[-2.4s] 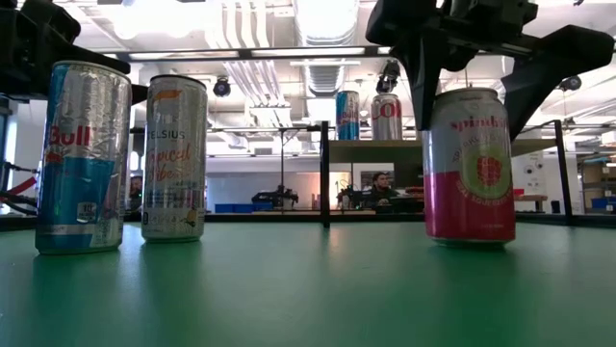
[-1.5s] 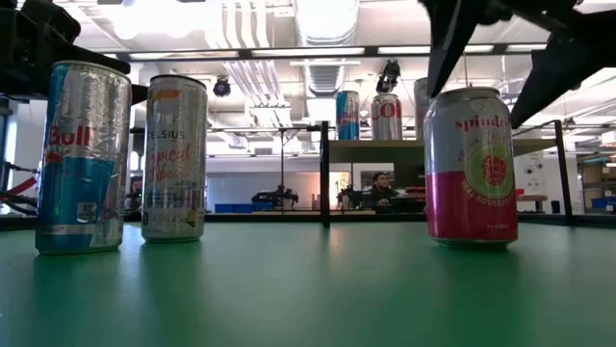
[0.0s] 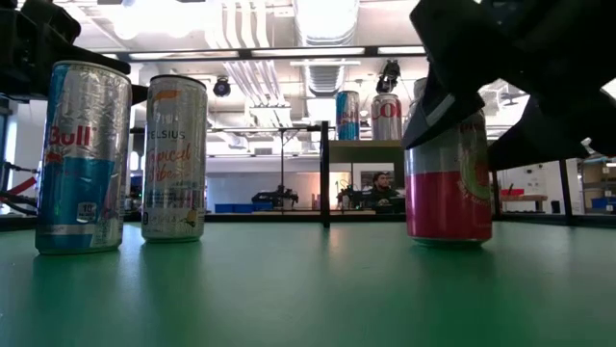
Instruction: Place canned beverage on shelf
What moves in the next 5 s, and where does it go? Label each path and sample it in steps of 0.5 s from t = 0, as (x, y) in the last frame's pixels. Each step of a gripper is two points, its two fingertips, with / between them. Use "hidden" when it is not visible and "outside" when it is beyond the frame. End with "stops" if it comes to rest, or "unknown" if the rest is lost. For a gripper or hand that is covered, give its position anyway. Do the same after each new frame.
pink and white Spindrift can: (448, 168) (449, 152) (443, 109) (427, 63) (434, 74) (463, 90) (478, 101) (480, 106) (476, 114) stops
robot's right gripper: (404, 130)/(469, 160) (408, 136)/(455, 158) (417, 68)/(466, 86) (400, 44)/(438, 56) (415, 68)/(450, 75) (444, 84)/(480, 87) (464, 96)/(499, 96) (462, 99)/(497, 99) (462, 106)/(495, 108) (459, 112)/(491, 114) (458, 115)/(491, 114)

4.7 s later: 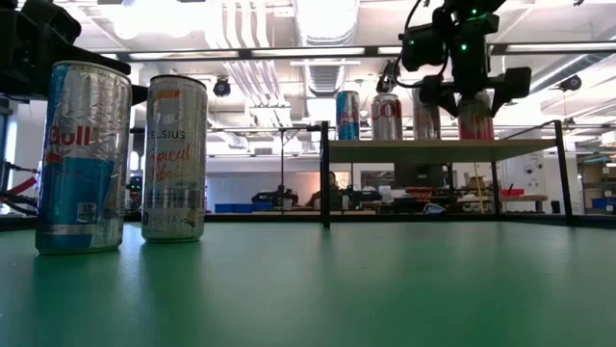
robot's right gripper: (458, 114)/(491, 115) (457, 116)/(492, 113) (455, 119)/(496, 116) (456, 121)/(500, 119) (460, 122)/(504, 120) (462, 124)/(502, 122) (473, 123)/(503, 119) (472, 121)/(502, 118) (474, 120)/(496, 118) (472, 117)/(492, 115) (470, 116)/(490, 112)

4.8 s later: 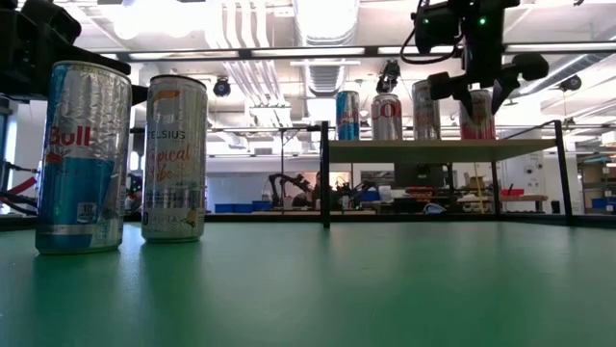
robot's right gripper: (470, 116)/(490, 113) (469, 115)/(489, 112) (467, 117)/(486, 114) (466, 116)/(485, 113) (464, 117)/(483, 115) (476, 110)/(498, 109) (501, 80)/(531, 80) outside outside outside outside

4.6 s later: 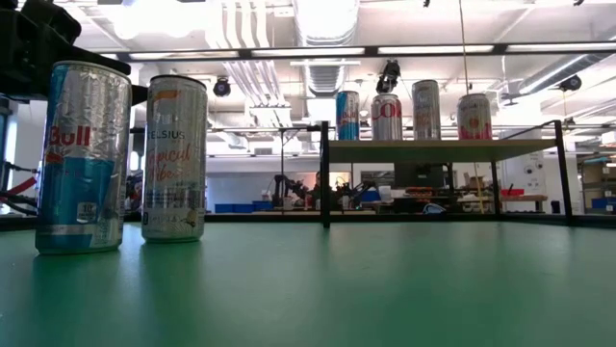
pink and white Spindrift can: hidden hidden hidden hidden hidden hidden (562, 116) (468, 141) (431, 169) (419, 182) (417, 184)
robot's right gripper: outside outside outside outside outside outside (521, 81)/(587, 83) (435, 110)/(479, 115) (399, 139)/(439, 144) (389, 150)/(430, 155) (383, 157)/(428, 162)

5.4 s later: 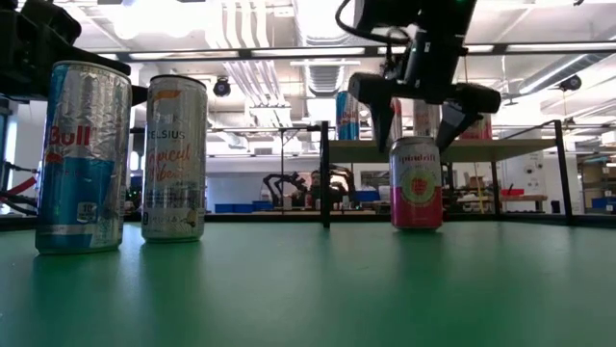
pink and white Spindrift can: (417, 184) (417, 184) (417, 184) (417, 184) (417, 184) (414, 184) (413, 126) (422, 82) (451, 82) (475, 95) (491, 103)
robot's right gripper: (376, 147)/(428, 153) (387, 129)/(441, 139) (388, 133)/(442, 149) (393, 153)/(445, 166) (378, 176)/(430, 183) (386, 179)/(424, 184) (388, 129)/(427, 133) (395, 79)/(436, 86) (427, 79)/(464, 83) (460, 101)/(497, 101) (468, 106)/(505, 104)

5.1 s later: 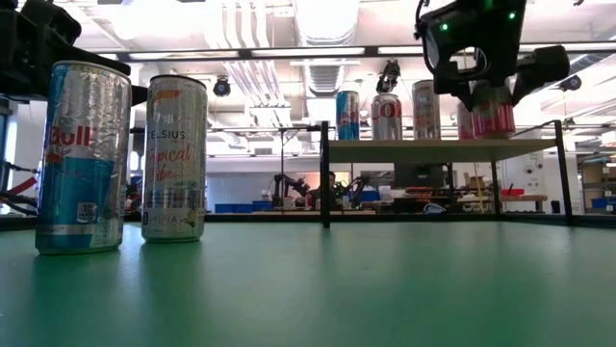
pink and white Spindrift can: (493, 104) (496, 106) (494, 107) (494, 107) (494, 107) (494, 107) (494, 107) (493, 107) (485, 106) (466, 106) (448, 105)
robot's right gripper: (471, 109)/(508, 107) (476, 112)/(513, 110) (471, 113)/(518, 111) (474, 119)/(523, 117) (461, 105)/(509, 104) (467, 116)/(515, 112) (469, 117)/(516, 113) (476, 117)/(509, 114) (470, 115)/(505, 111) (446, 114)/(479, 113) (429, 110)/(461, 110)

